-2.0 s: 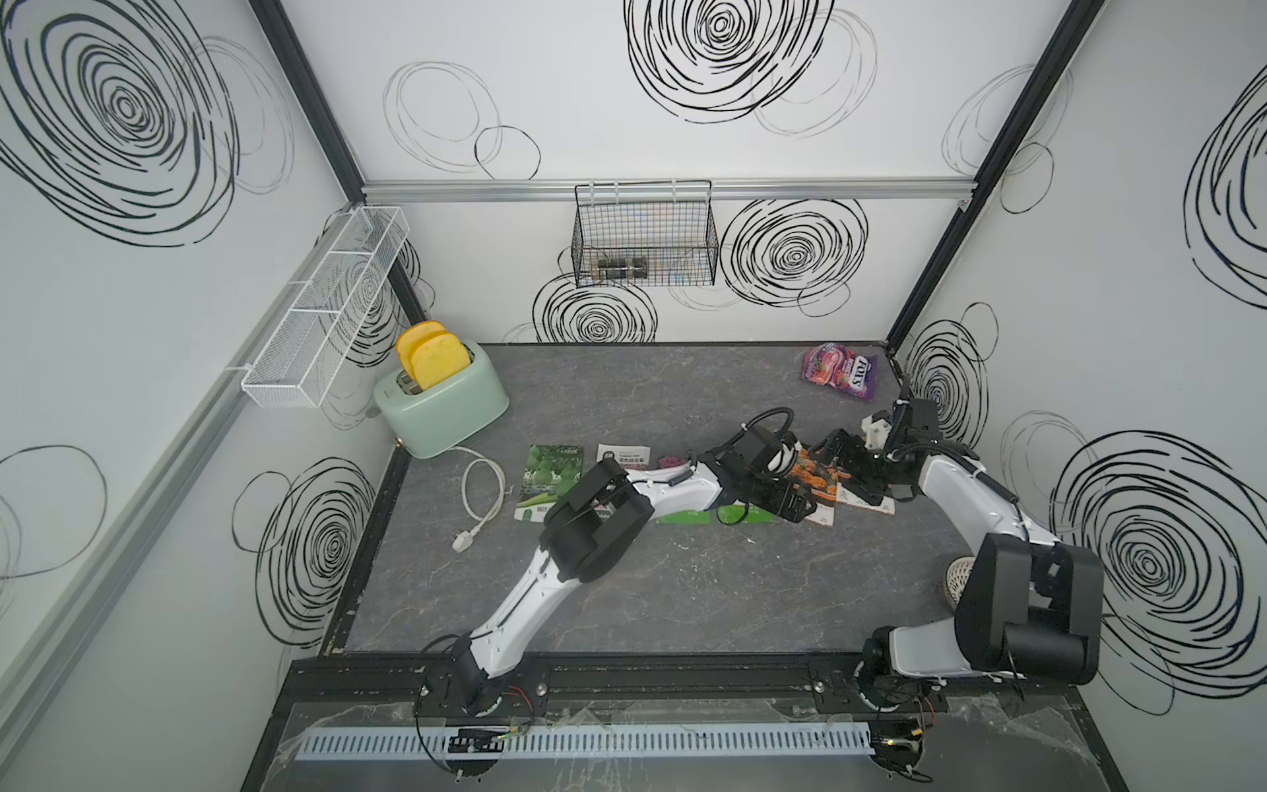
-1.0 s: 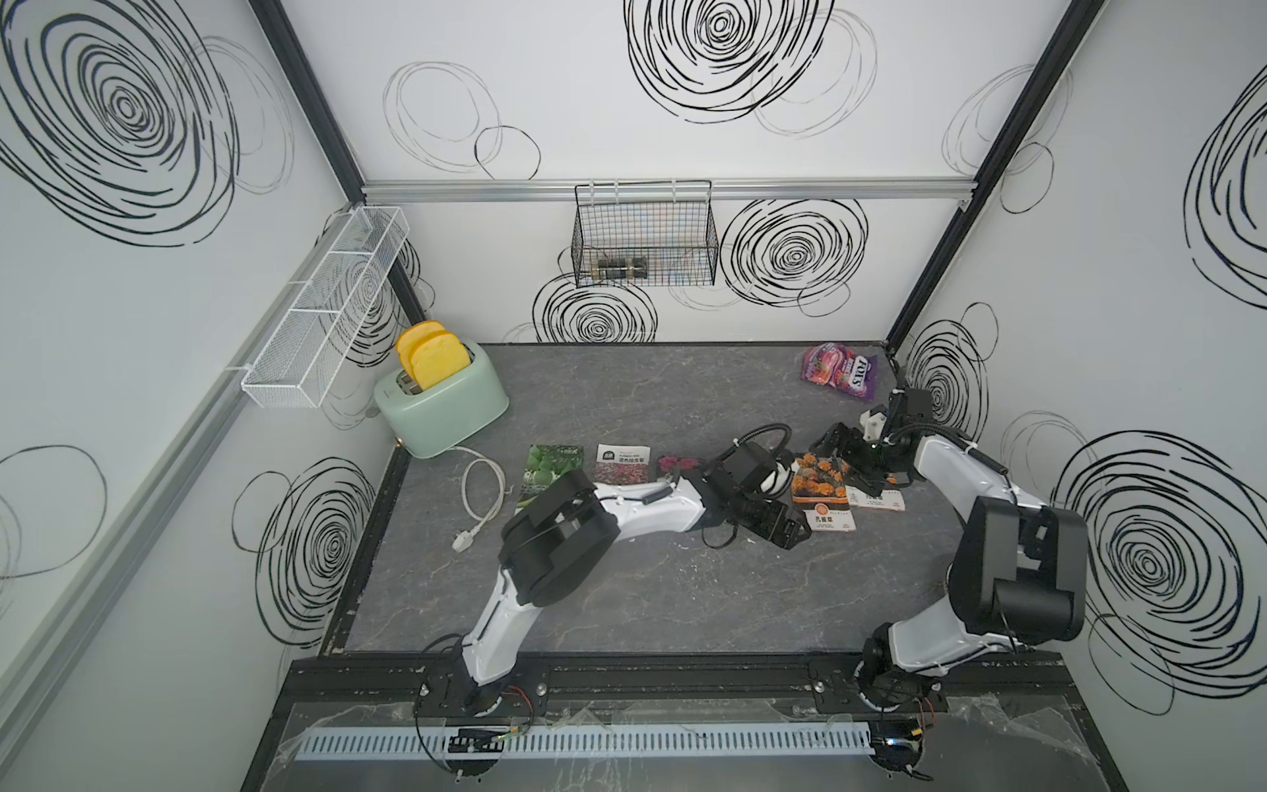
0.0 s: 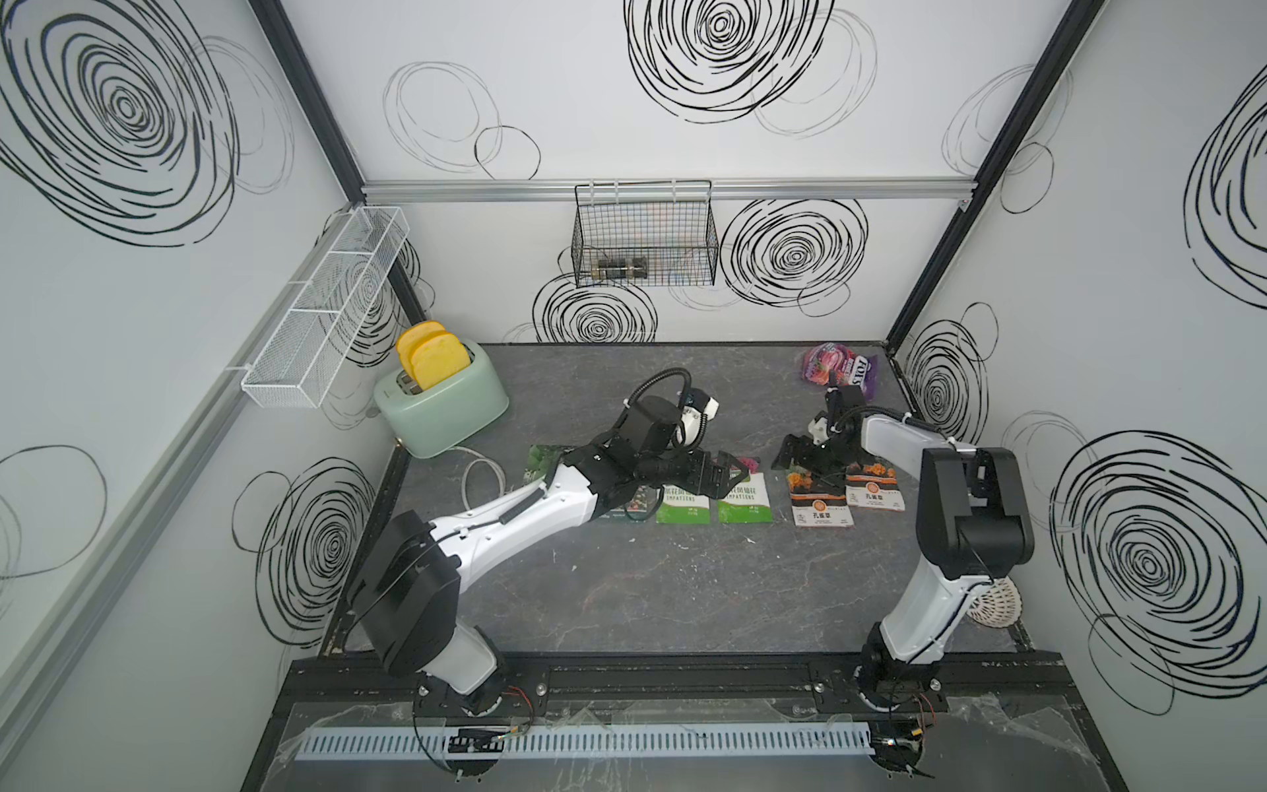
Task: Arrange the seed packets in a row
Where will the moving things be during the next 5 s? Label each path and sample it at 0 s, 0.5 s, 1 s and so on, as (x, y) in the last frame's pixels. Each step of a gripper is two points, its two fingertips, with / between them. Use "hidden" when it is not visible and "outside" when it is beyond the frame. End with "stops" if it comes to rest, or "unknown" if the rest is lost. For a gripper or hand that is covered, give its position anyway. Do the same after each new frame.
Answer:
right gripper: (774, 463)/(808, 479) (766, 459)/(800, 473) (776, 447)/(808, 462) (785, 436)/(817, 451) (796, 426)/(827, 442) (790, 426)/(822, 442) (784, 426)/(816, 442) (839, 408)/(869, 428) (866, 410)/(894, 430) (851, 412)/(881, 432) (843, 412)/(873, 432)

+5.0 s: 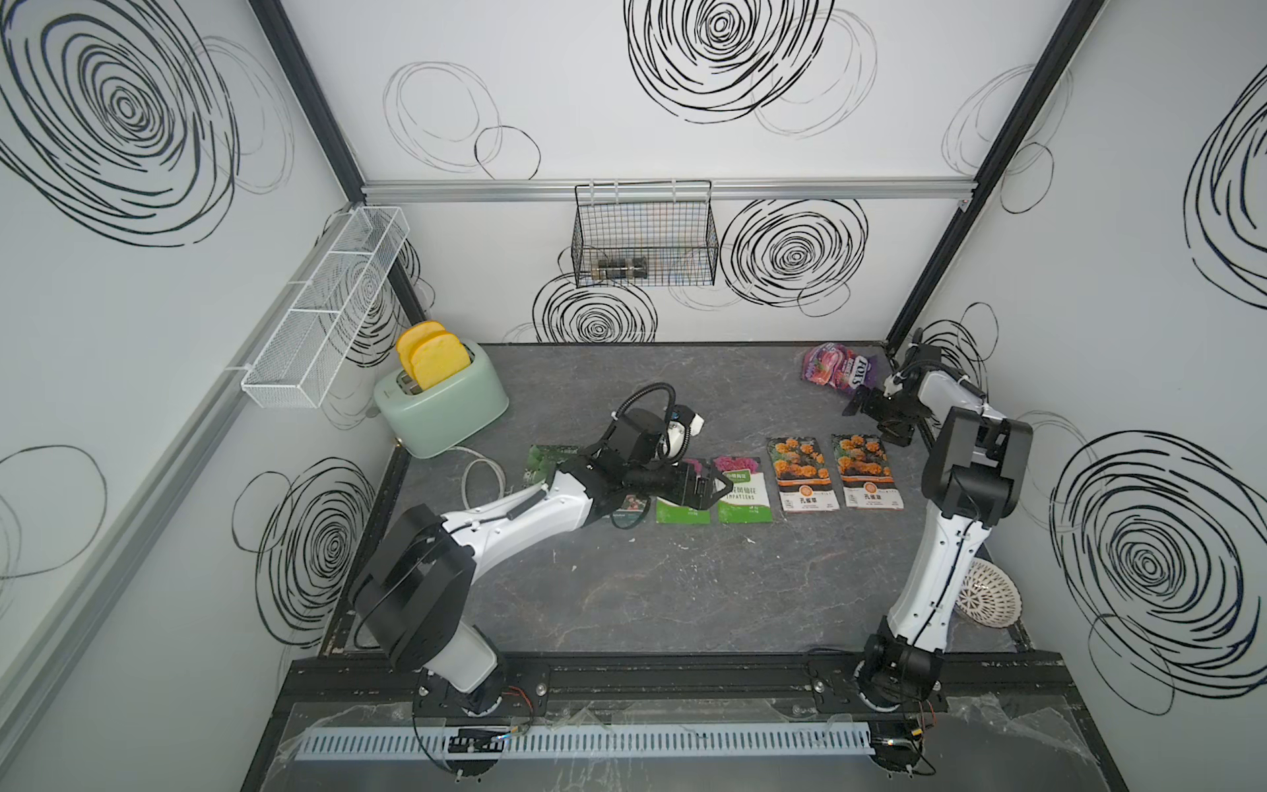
left gripper: (721, 499)/(734, 483) (713, 493)/(726, 477) (626, 426)/(631, 402) (550, 444)/(544, 417) (538, 453)/(531, 426) (539, 473)/(531, 442) (541, 480)/(533, 449) (544, 476)/(534, 445) (552, 471)/(542, 440) (550, 478)/(539, 446) (545, 481)/(535, 447)
right gripper: (843, 412)/(873, 432) (831, 408)/(863, 426) (855, 376)/(871, 398) (832, 419)/(850, 444) (837, 420)/(847, 447) (837, 425)/(850, 458) (827, 444)/(837, 478) (825, 446)/(835, 480) (822, 449)/(831, 483) (814, 451)/(822, 486) (804, 450)/(809, 483)

